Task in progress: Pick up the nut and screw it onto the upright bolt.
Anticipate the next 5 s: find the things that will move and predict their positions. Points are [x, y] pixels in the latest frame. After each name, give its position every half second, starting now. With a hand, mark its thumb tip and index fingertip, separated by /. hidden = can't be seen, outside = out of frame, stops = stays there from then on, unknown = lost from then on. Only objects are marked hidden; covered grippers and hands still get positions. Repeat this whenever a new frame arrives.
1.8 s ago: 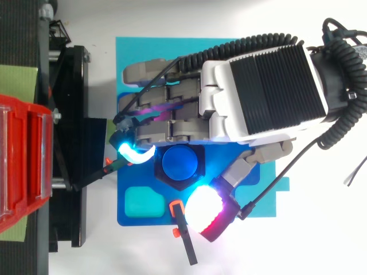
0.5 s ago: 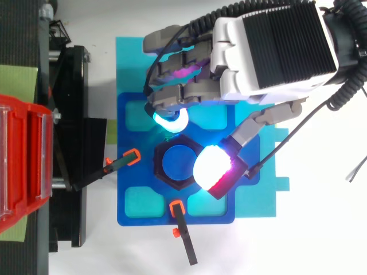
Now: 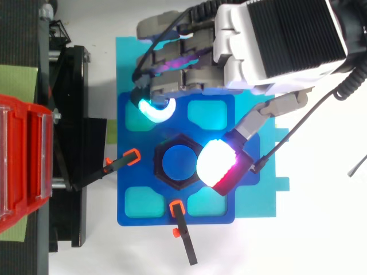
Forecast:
five-fingered robot hand: [213, 166]/[157, 111] [215, 178]/[131, 119] [210, 197]/[131, 137] [205, 216]/[132, 156] [206, 208]/[141, 152] [211, 182]/[157, 132] [213, 179]/[151, 127] [216, 176]/[145, 123] [216, 177]/[140, 123] [208, 195]/[140, 144] [200, 212]/[139, 165]

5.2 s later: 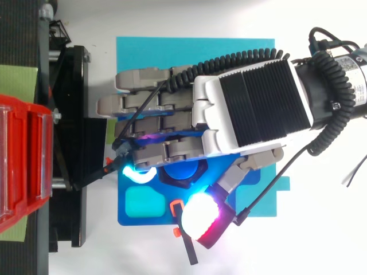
five-fingered robot hand: [197, 219]/[139, 174] [198, 209]/[140, 167] [199, 202]/[137, 159] [200, 199]/[138, 156] [201, 196]/[140, 153] [202, 191]/[142, 148] [205, 193]/[137, 146] [210, 199]/[142, 150] [213, 193]/[148, 145] [215, 186]/[151, 138] [218, 180]/[153, 132]

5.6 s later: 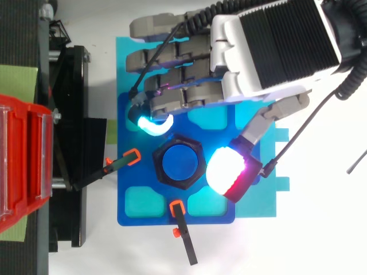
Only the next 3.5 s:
five-fingered robot hand: [222, 174]/[155, 125] [259, 147]/[177, 88] [301, 120]/[221, 53] [327, 109]/[257, 43] [356, 105]/[295, 36] [366, 103]/[310, 32] [366, 106]/[313, 35] [366, 107]/[313, 36]

